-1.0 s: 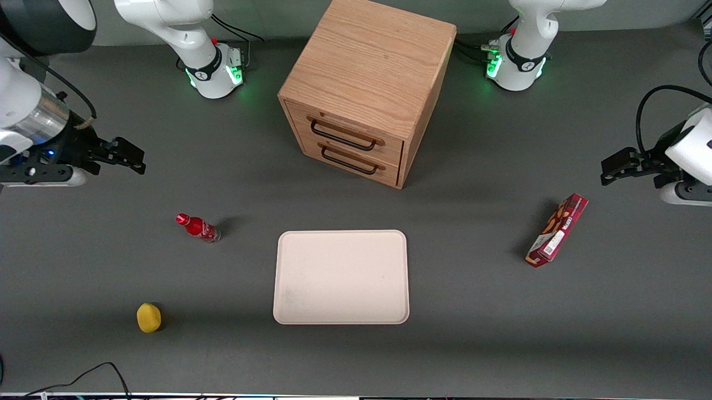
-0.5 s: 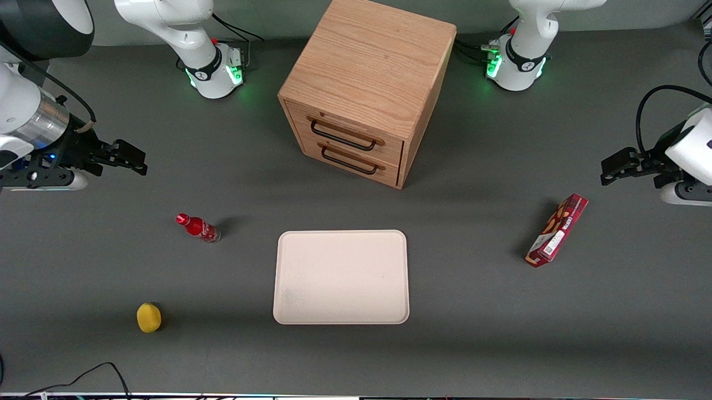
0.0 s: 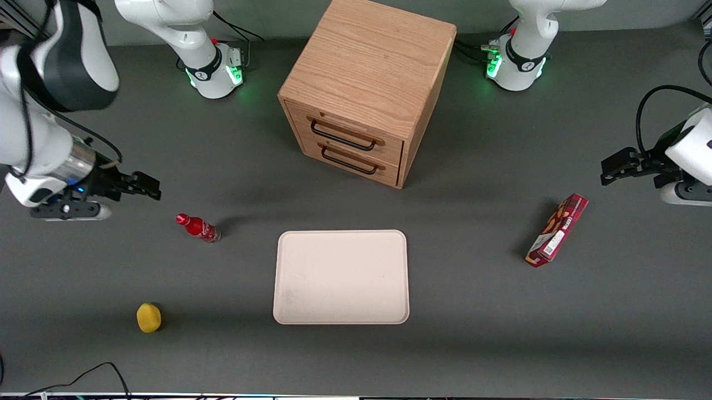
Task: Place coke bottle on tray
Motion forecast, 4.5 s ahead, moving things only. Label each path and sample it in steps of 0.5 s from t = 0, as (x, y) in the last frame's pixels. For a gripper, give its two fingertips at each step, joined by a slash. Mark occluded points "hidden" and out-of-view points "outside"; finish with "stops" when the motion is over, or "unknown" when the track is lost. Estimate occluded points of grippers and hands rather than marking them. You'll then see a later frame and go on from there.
red coke bottle: (199, 228) (199, 228) (186, 223) (173, 217) (161, 213) (185, 232) (264, 277) (286, 300) stops
left gripper: (160, 198)/(159, 182) (194, 214)/(196, 201) (179, 211)/(180, 197) (163, 208)/(163, 193) (147, 205)/(146, 190) (170, 228)/(170, 214) (270, 272)/(273, 258) (292, 291)/(296, 278) (284, 282)/(289, 268) (277, 273)/(281, 259)

